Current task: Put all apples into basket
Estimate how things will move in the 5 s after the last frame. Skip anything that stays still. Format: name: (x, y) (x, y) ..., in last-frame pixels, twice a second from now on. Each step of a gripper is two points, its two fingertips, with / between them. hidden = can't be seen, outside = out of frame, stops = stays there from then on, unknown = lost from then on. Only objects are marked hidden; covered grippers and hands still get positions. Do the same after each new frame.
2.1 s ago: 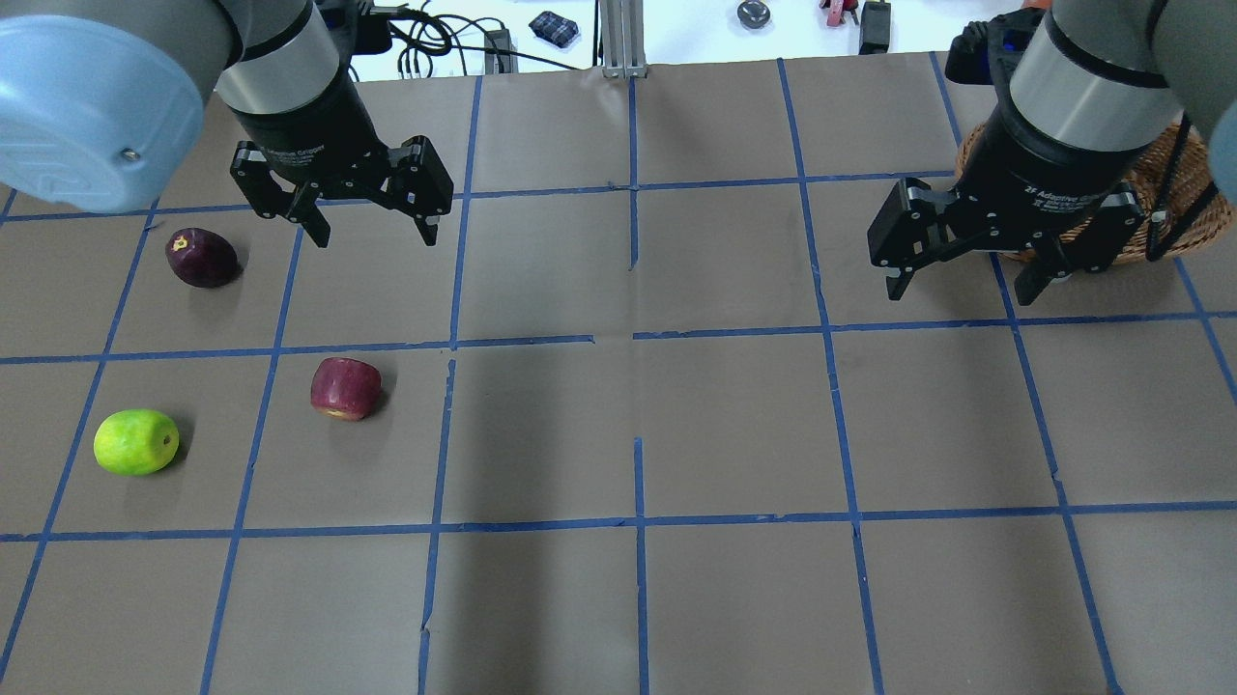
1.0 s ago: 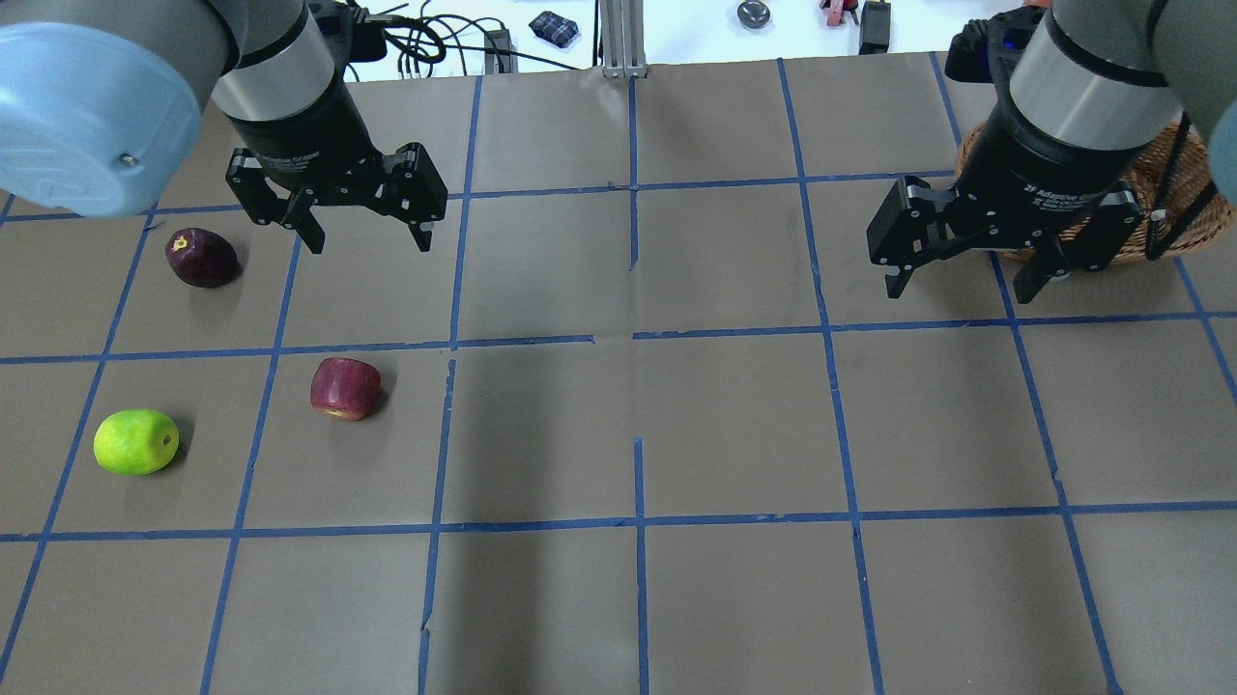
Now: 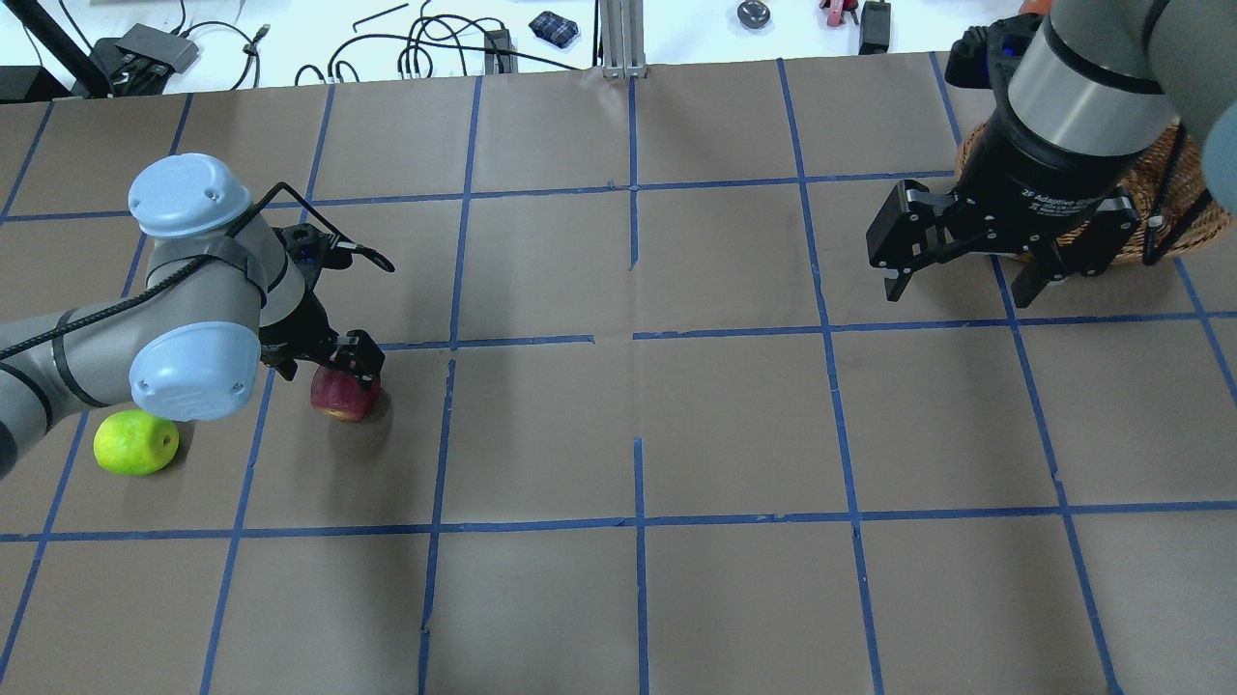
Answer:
red apple: (346, 388) (347, 389) (378, 380) (464, 350) (607, 343) (639, 346) (624, 353) (624, 353) (624, 353) (624, 353) hidden
robot's left gripper: (299, 373)/(369, 382) (317, 388)/(382, 397) (328, 386)/(381, 392) (432, 360)/(486, 349) (588, 355)/(639, 330) (609, 349)/(671, 316) (535, 311)/(602, 280) (359, 304)/(441, 300) (185, 343)/(267, 349) (103, 396)/(178, 402) (82, 413)/(153, 424)
robot's right gripper: (894, 291)/(1011, 298) (892, 291)/(1008, 298) (889, 292)/(1003, 299) (886, 282)/(999, 289) (884, 277)/(995, 283) (883, 277)/(994, 283) (856, 272)/(957, 276) (747, 285)/(838, 279) (637, 325)/(719, 309) (569, 354)/(641, 337) (584, 362)/(653, 344)

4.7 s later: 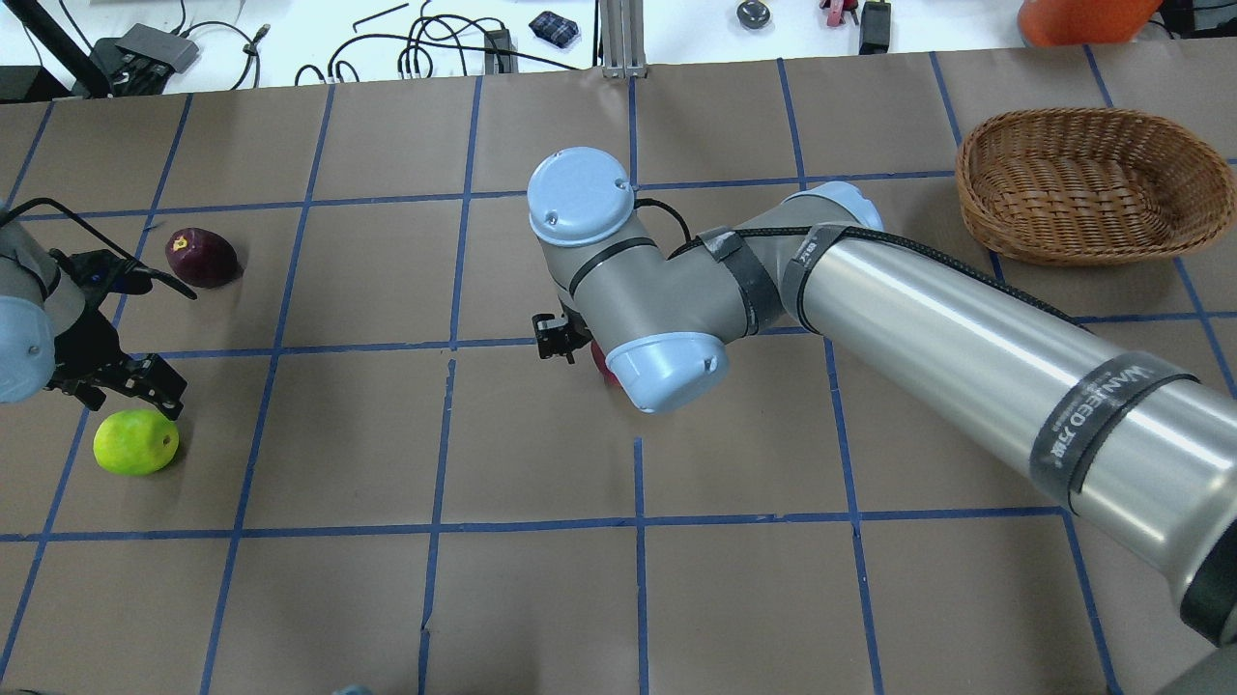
red apple: (624, 353) hidden (618, 351) (623, 349) (712, 287) (852, 224) (1002, 176) (1064, 172) (1122, 169) (1147, 165) (1136, 159)
green apple: (135, 442) (135, 442) (135, 442) (134, 438) (170, 396) (260, 360) (374, 339) (481, 341) (588, 344) (644, 345) (644, 344)
robot's left gripper: (101, 402)/(174, 410) (77, 426)/(148, 435) (95, 444)/(163, 451) (111, 443)/(162, 449) (138, 395)/(188, 404) (259, 349)/(312, 355) (449, 347)/(502, 337) (584, 358)/(632, 340) (604, 365)/(662, 339) (578, 336)/(641, 306) (391, 263)/(465, 244)
robot's right gripper: (574, 357)/(645, 339) (586, 366)/(654, 348) (585, 368)/(650, 350) (594, 357)/(650, 344) (657, 297)/(717, 290) (868, 200)/(932, 202) (1043, 164)/(1113, 164) (1118, 162)/(1188, 158) (1118, 170)/(1185, 166) stops

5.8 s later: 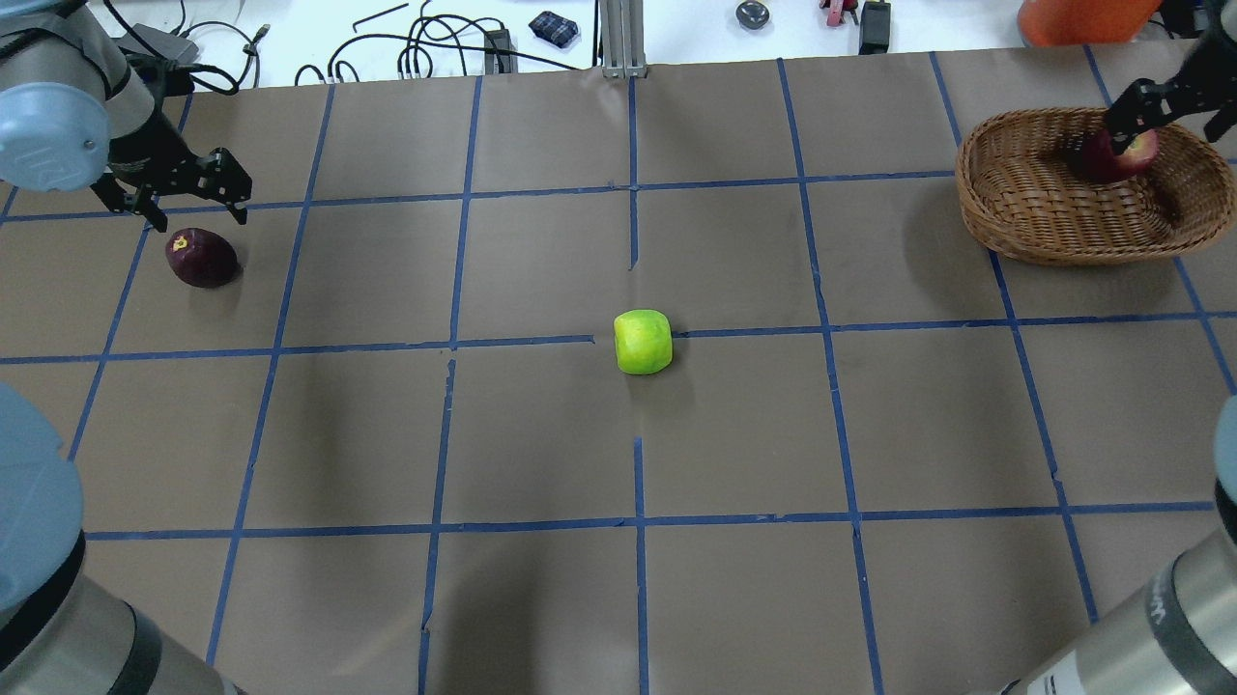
green apple: (644, 342) (644, 342) (644, 342) (644, 342) (644, 342) (644, 342) (761, 293) (911, 231) (1059, 170) (1108, 179) (1112, 194)
dark purple apple: (201, 257) (201, 257) (200, 257) (199, 257) (199, 257) (228, 246) (346, 260) (487, 281) (625, 302) (641, 335) (642, 338)
robot's left gripper: (161, 222)/(234, 217) (145, 228)/(207, 235) (156, 238)/(212, 246) (165, 250)/(219, 257) (176, 258)/(222, 263) (221, 243)/(269, 248) (329, 263)/(382, 257) (481, 273)/(535, 257) (597, 312)/(650, 293) (612, 349)/(666, 332) (600, 318)/(671, 296)
robot's right gripper: (1103, 142)/(1189, 130) (870, 164)/(953, 158) (676, 256)/(752, 249) (621, 303)/(692, 296) (614, 326)/(681, 321) (610, 341)/(675, 335) (626, 326)/(678, 320) (812, 229)/(871, 233) (1021, 165)/(1086, 163) (1081, 177)/(1141, 170) (1085, 192)/(1142, 185)

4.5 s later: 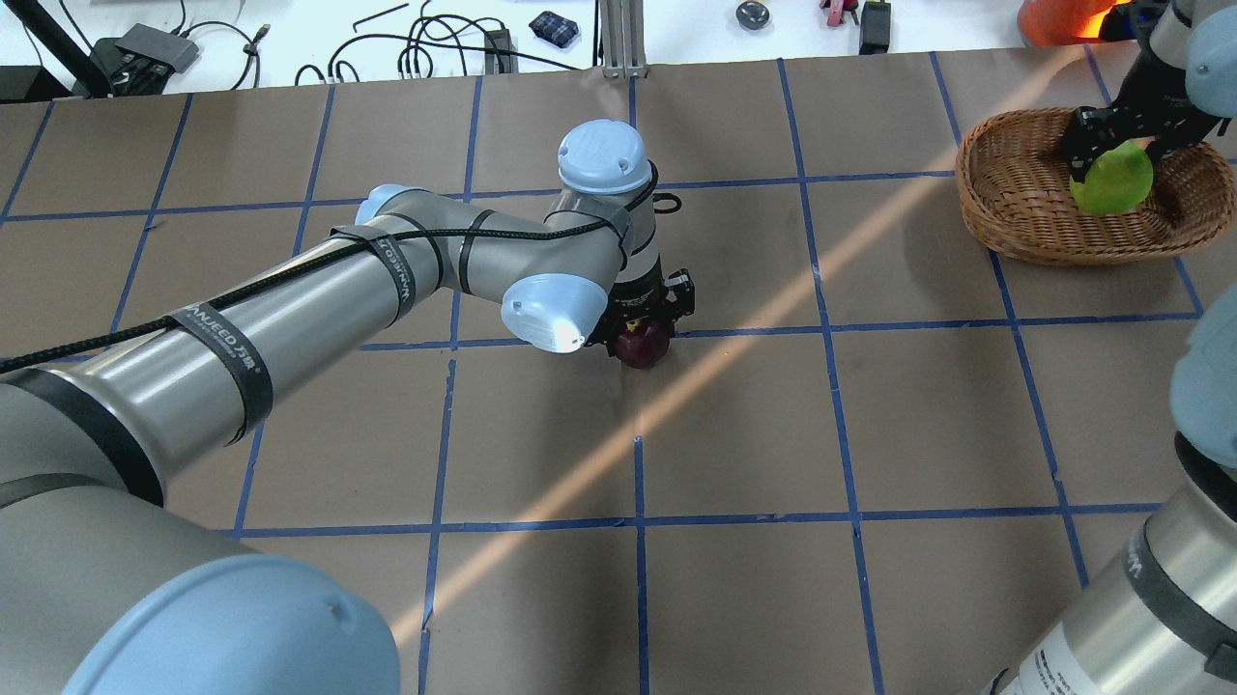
green apple: (1111, 180) (1113, 195) (1124, 206) (1163, 205) stops
dark purple apple: (642, 338) (642, 338) (642, 338) (642, 338) (642, 338) (642, 338) (642, 338) (640, 338) (635, 321) (673, 272) (842, 190)
robot's left gripper: (610, 348)/(667, 330) (597, 317)/(669, 294) (483, 316)/(573, 293) (361, 315)/(461, 304) (326, 298)/(426, 299) (319, 280)/(419, 281) (314, 276)/(415, 274) (309, 272)/(409, 267) (303, 267)/(403, 261) stops
robot's right gripper: (1081, 177)/(1141, 171) (1086, 193)/(1143, 186) (1104, 183)/(1180, 172) (1025, 154)/(1107, 145) (795, 190)/(878, 190) (654, 267)/(728, 272) (603, 310)/(673, 316) (606, 331)/(673, 336) (610, 319)/(664, 323) (640, 272)/(694, 279) (830, 172)/(890, 181)

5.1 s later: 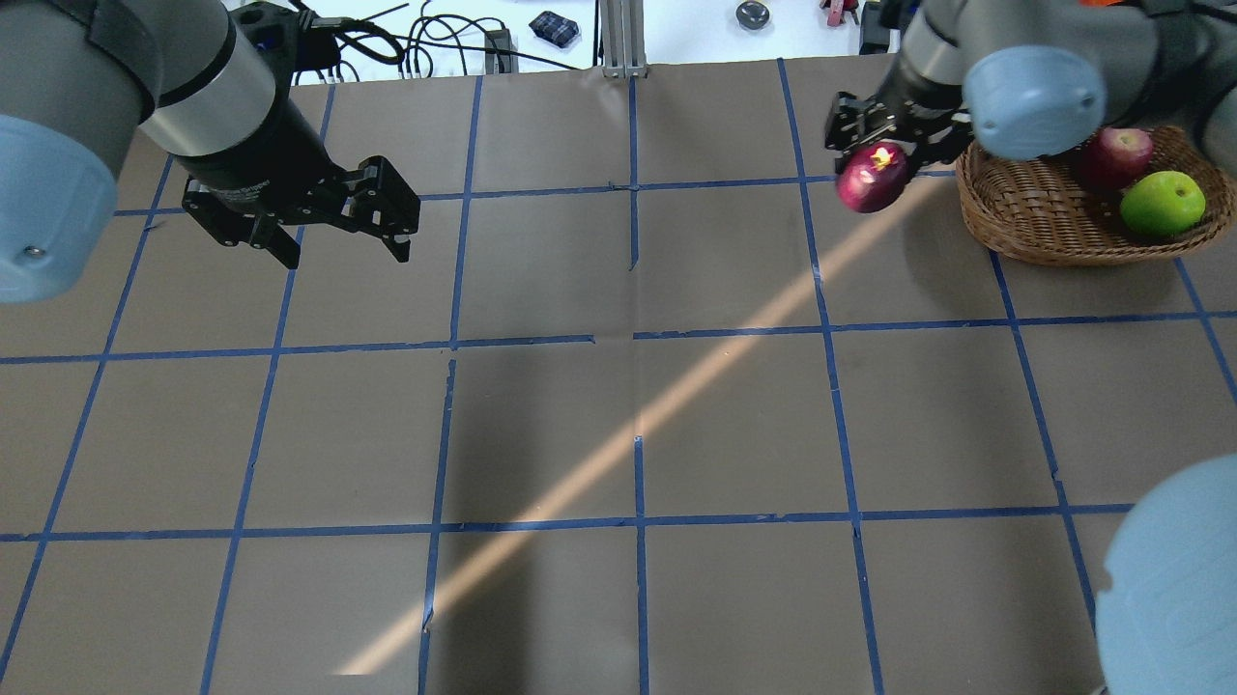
dark purple apple: (872, 176) (1064, 131) (1165, 144) (1191, 148) (1186, 151) (1181, 152) (1175, 150) stops
robot's right gripper: (867, 159)/(928, 166) (1035, 122)/(1099, 115) (1141, 148)/(1199, 136) (1163, 148)/(1218, 136) (1157, 152)/(1211, 141) (1153, 155)/(1206, 144) (1147, 160)/(1202, 150) (1145, 158)/(1212, 145) (1162, 151)/(1232, 139) (1163, 133)/outside (1050, 173)/(1145, 178)

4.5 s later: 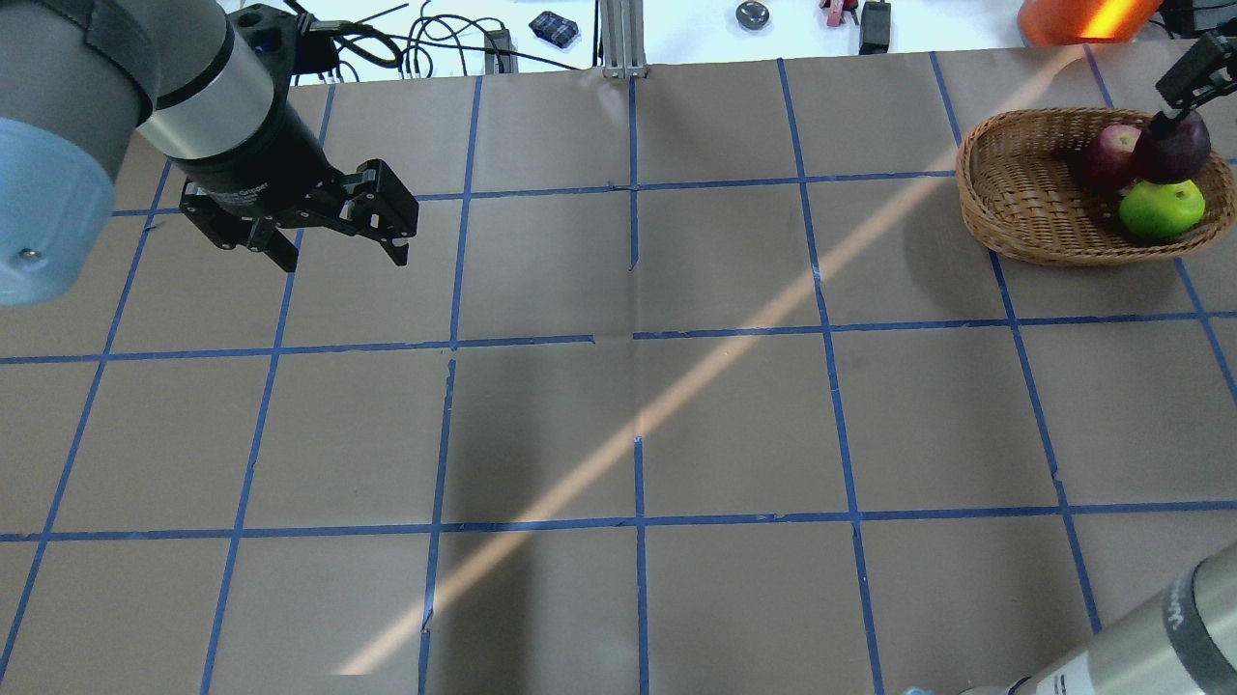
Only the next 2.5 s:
robot's right gripper: (1157, 133)/outside (1042, 179)/(1137, 185) (926, 248)/(1031, 255) (895, 260)/(1005, 269) (895, 263)/(1007, 271) (892, 274)/(1002, 281)

